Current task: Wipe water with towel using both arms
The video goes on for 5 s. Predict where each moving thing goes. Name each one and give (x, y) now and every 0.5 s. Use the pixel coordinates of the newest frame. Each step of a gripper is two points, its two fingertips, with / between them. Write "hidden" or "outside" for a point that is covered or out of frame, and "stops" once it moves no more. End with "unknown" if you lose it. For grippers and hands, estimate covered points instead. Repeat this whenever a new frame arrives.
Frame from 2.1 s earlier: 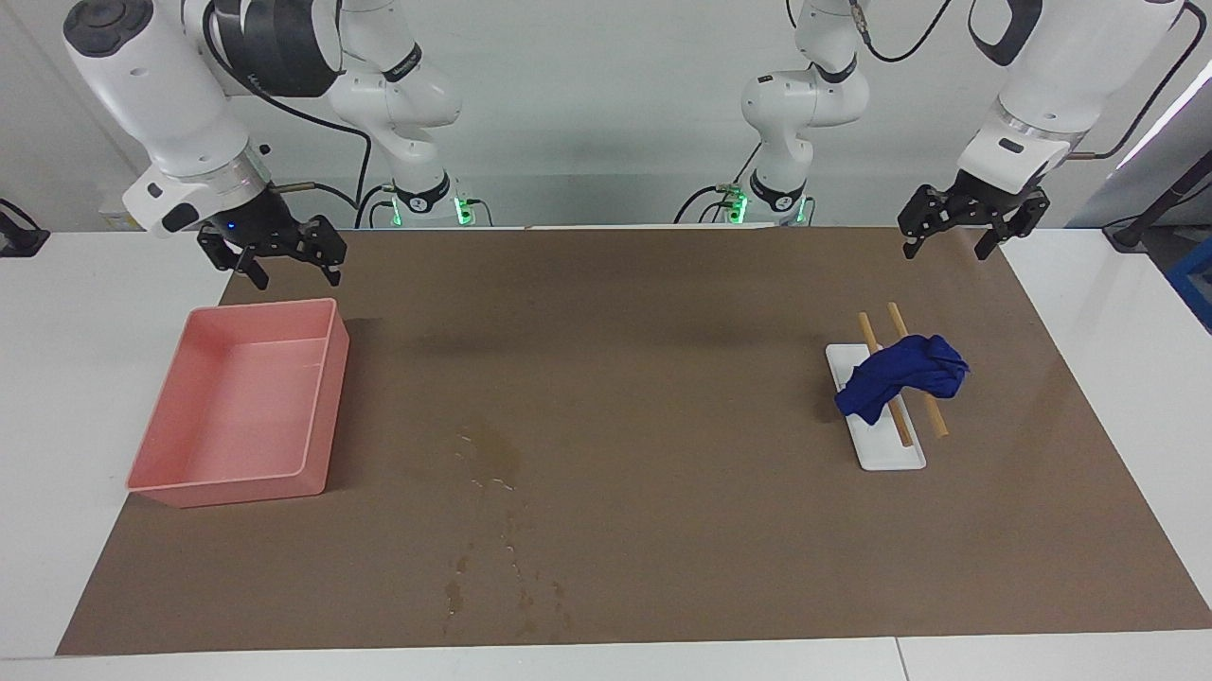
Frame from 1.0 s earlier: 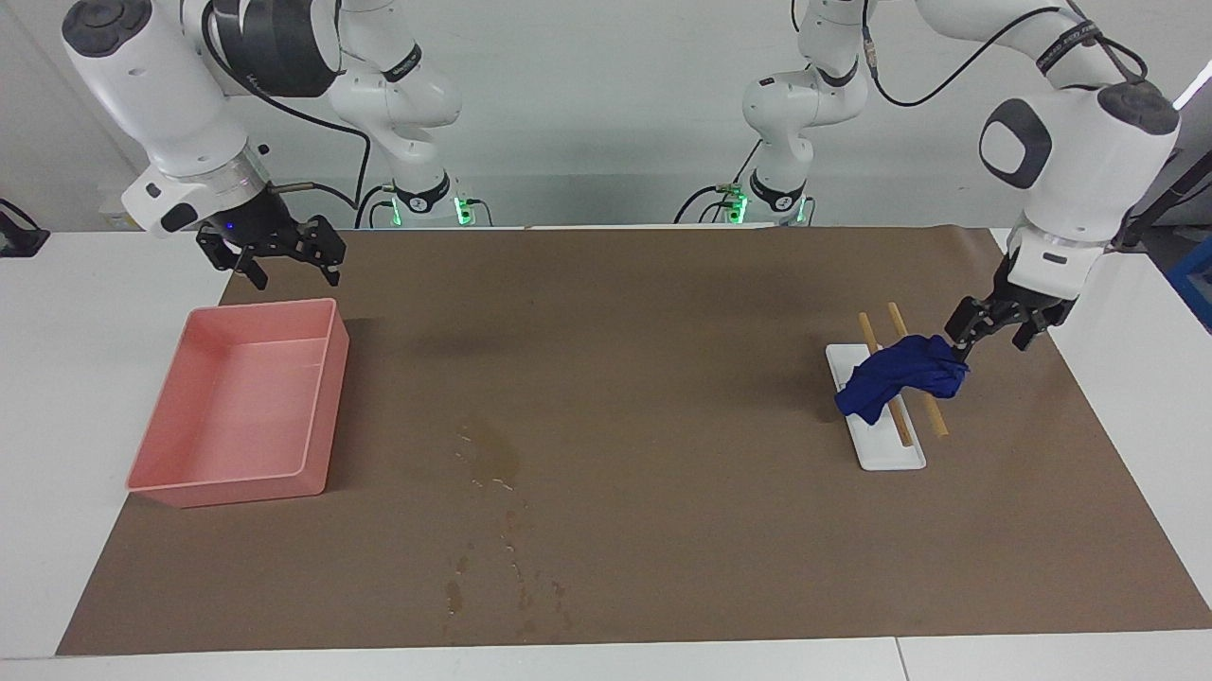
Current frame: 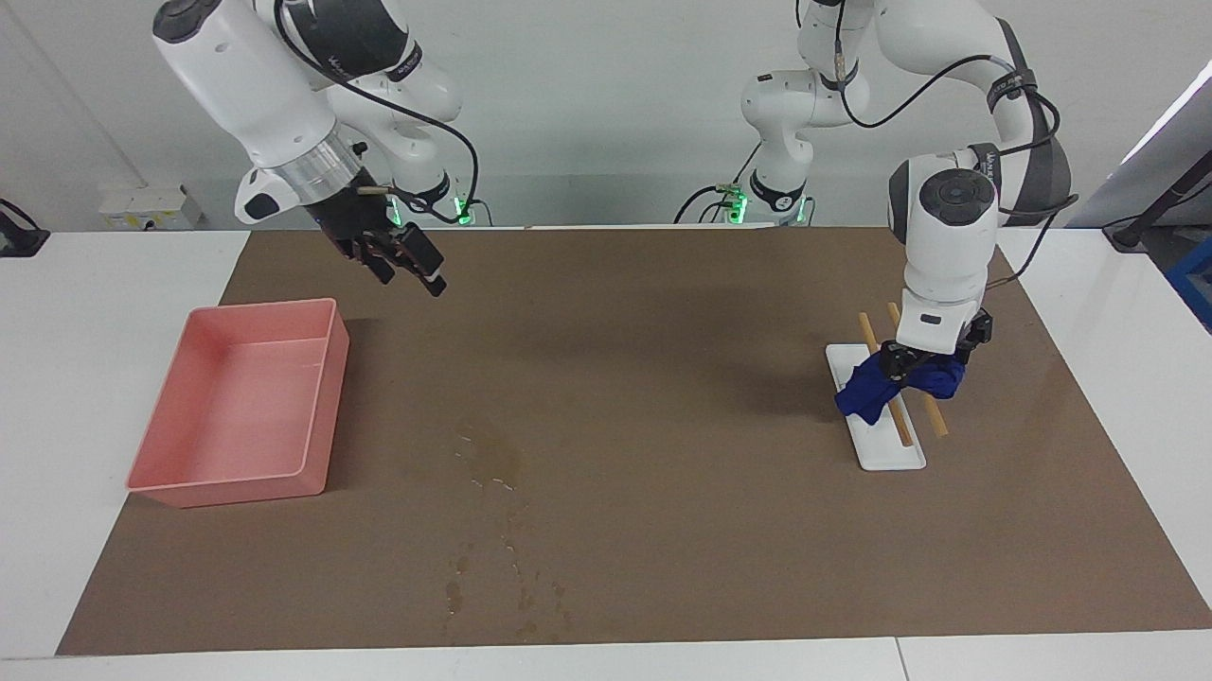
dark blue towel: (900, 380) (900, 380) (900, 379) (897, 373) (787, 368) (683, 369) (654, 362) (650, 342) (647, 346) (643, 345) (624, 343)
robot's left gripper: (907, 382)/(963, 360) (894, 373)/(945, 352) (914, 366)/(933, 358) (891, 350)/(898, 345) (802, 349)/(802, 341) (709, 350)/(708, 342) (676, 339)/(674, 330) (665, 314)/(664, 306) (658, 323)/(657, 315) (658, 325)/(657, 315) (730, 345)/(723, 313)
robot's right gripper: (391, 279)/(438, 290) (442, 286)/(469, 303) (518, 292)/(543, 311) (565, 287)/(596, 307) (615, 304)/(642, 325) (639, 314)/(665, 335) (637, 318)/(663, 340) (635, 324)/(656, 348) (642, 340)/(651, 351) (642, 344)/(648, 351) (617, 342)/(625, 347)

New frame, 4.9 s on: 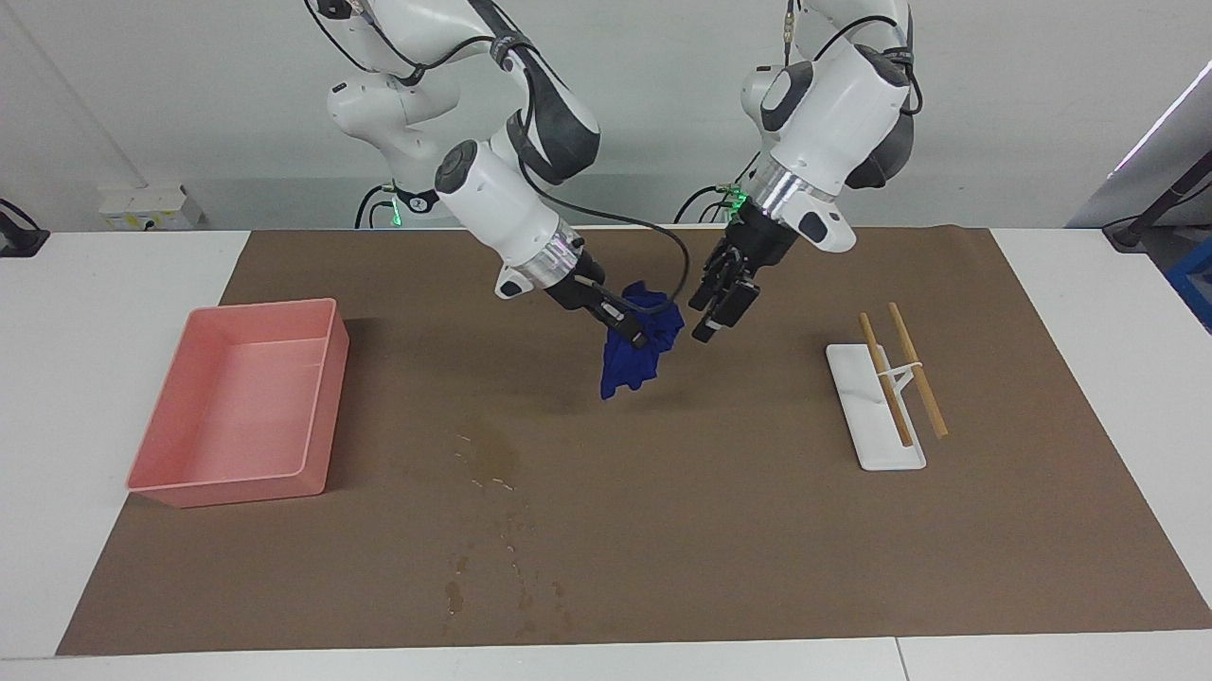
dark blue towel: (640, 339) (581, 355) (458, 405) (440, 434) (453, 453) (499, 471) (521, 463) (544, 462) (549, 462) (524, 460) (480, 457)
robot's left gripper: (703, 339)/(698, 312) (778, 359)/(787, 334) (782, 337)/(834, 331) (886, 312)/(943, 312) (913, 273)/(976, 273) (899, 279)/(964, 281) (914, 268)/(981, 268) stops
robot's right gripper: (635, 339)/(642, 344) (575, 351)/(586, 354) (440, 392)/(454, 391) (440, 416)/(454, 413) (454, 447)/(467, 444) (504, 465)/(516, 462) (542, 457)/(553, 458) (554, 459)/(565, 459) (551, 465)/(562, 465) (512, 462)/(524, 460) (467, 459)/(479, 454)

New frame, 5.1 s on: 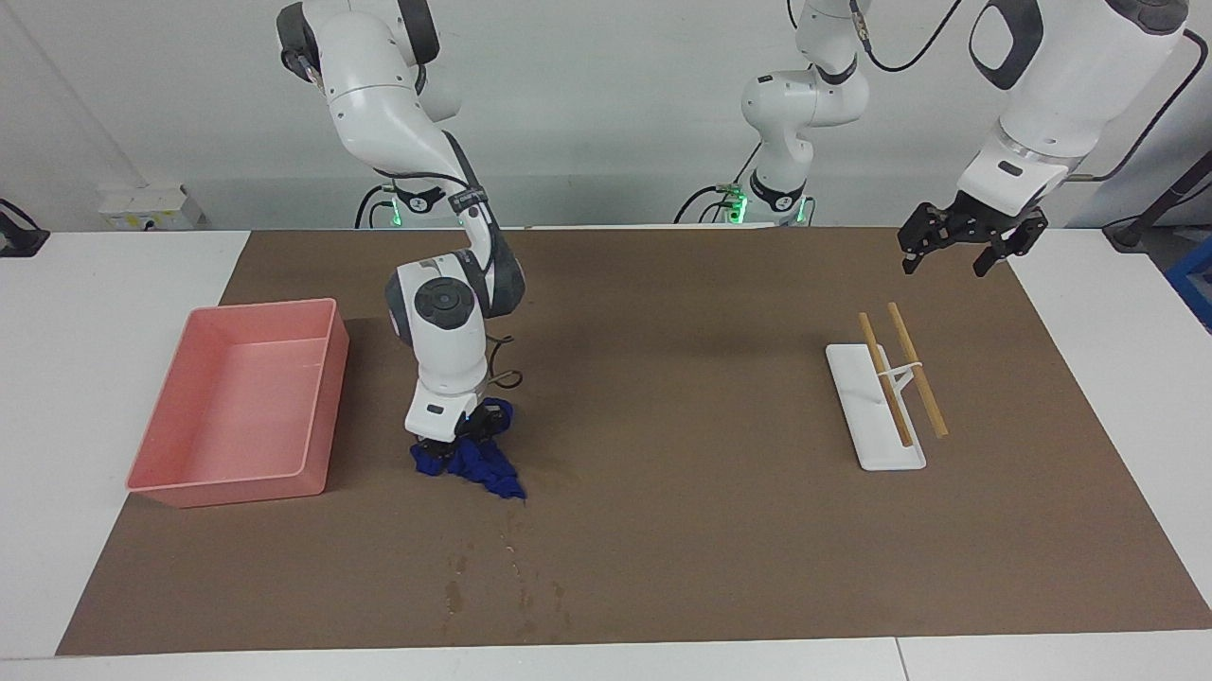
dark blue towel: (472, 456) (448, 458) (447, 452) (488, 464) (526, 474) (558, 477) (595, 466) (609, 469) (548, 497) (494, 517) (441, 536)
robot's right gripper: (458, 459)/(470, 454) (432, 460)/(444, 454) (437, 459)/(450, 455) (491, 464)/(500, 461) (525, 471)/(534, 469) (569, 470)/(578, 469) (609, 465)/(616, 465) (624, 471)/(630, 473) (553, 507)/(562, 506) (482, 532)/(491, 529) (420, 551)/(429, 545)

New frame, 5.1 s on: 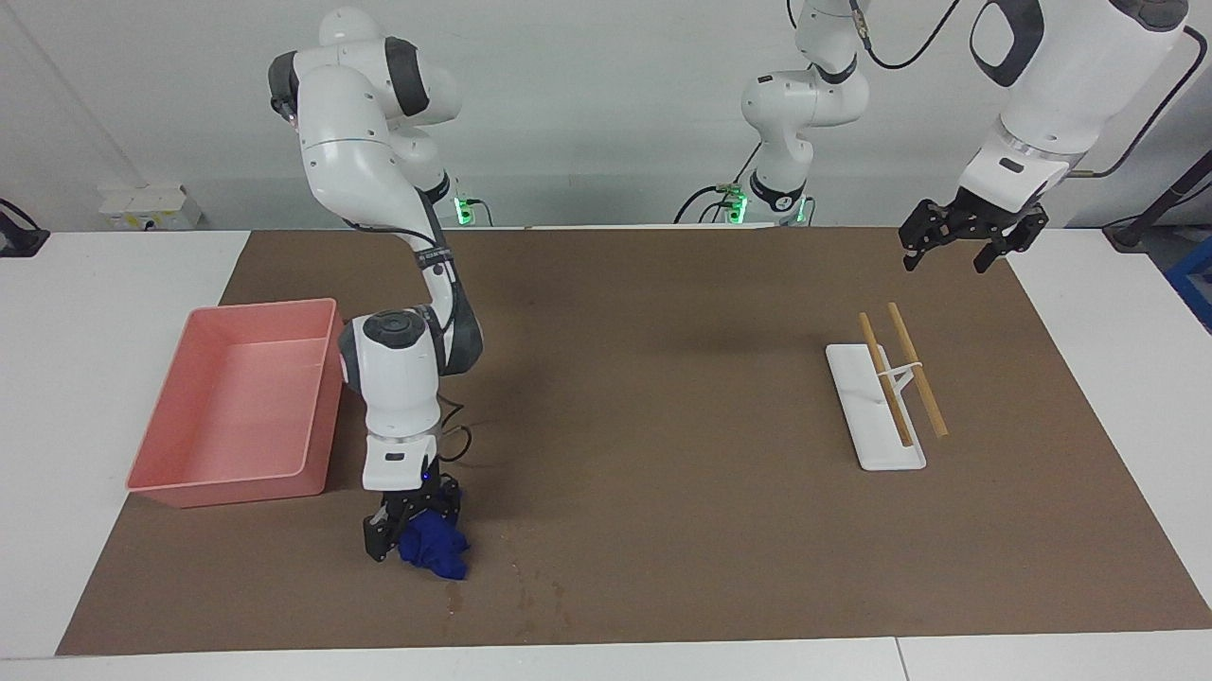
dark blue towel: (432, 539) (419, 532) (386, 484) (298, 408) (219, 381) (238, 394) (267, 431) stops
robot's right gripper: (414, 553)/(423, 548) (401, 542)/(410, 536) (371, 494)/(382, 488) (275, 406)/(288, 401) (194, 377)/(206, 372) (224, 393)/(234, 389) (190, 394)/(250, 371) (161, 317)/(242, 297) (220, 274)/(295, 268) (256, 257)/(323, 248) (267, 251)/(333, 241)

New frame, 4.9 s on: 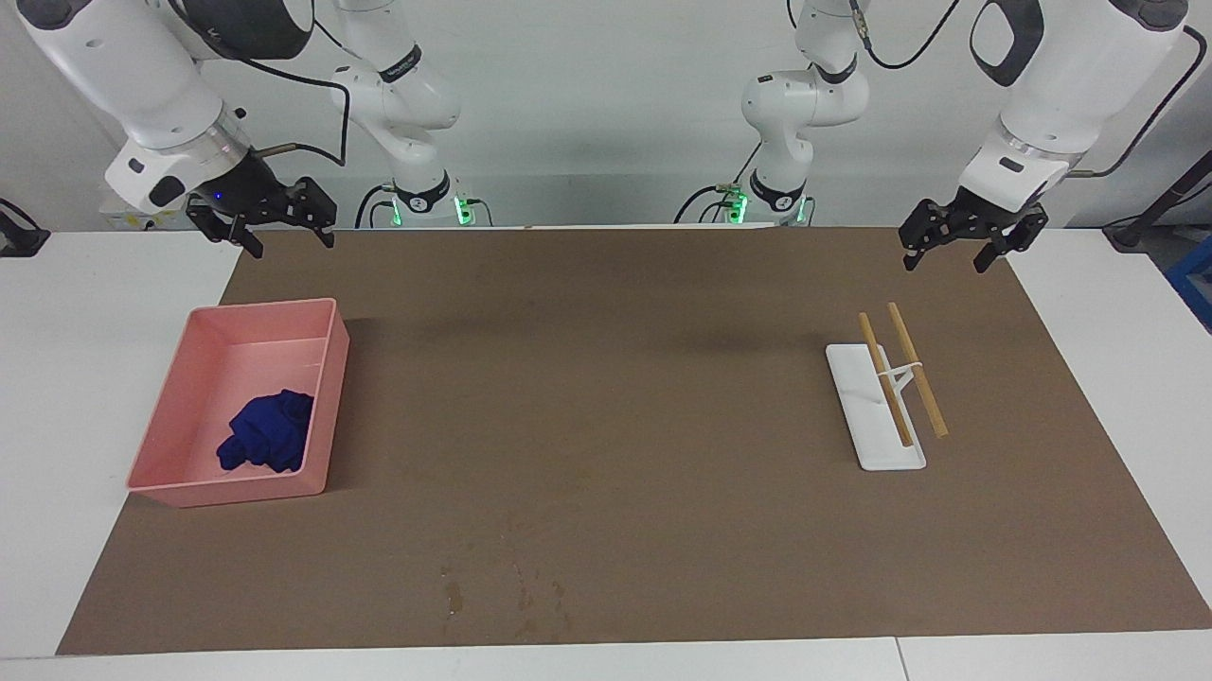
robot's right gripper: (265, 251)/(331, 241) (271, 252)/(337, 242) (270, 253)/(337, 244) (267, 258)/(335, 249) (272, 257)/(339, 248) (257, 256)/(324, 250) (256, 257)/(324, 251) (238, 263)/(307, 259) (223, 263)/(296, 259) stops

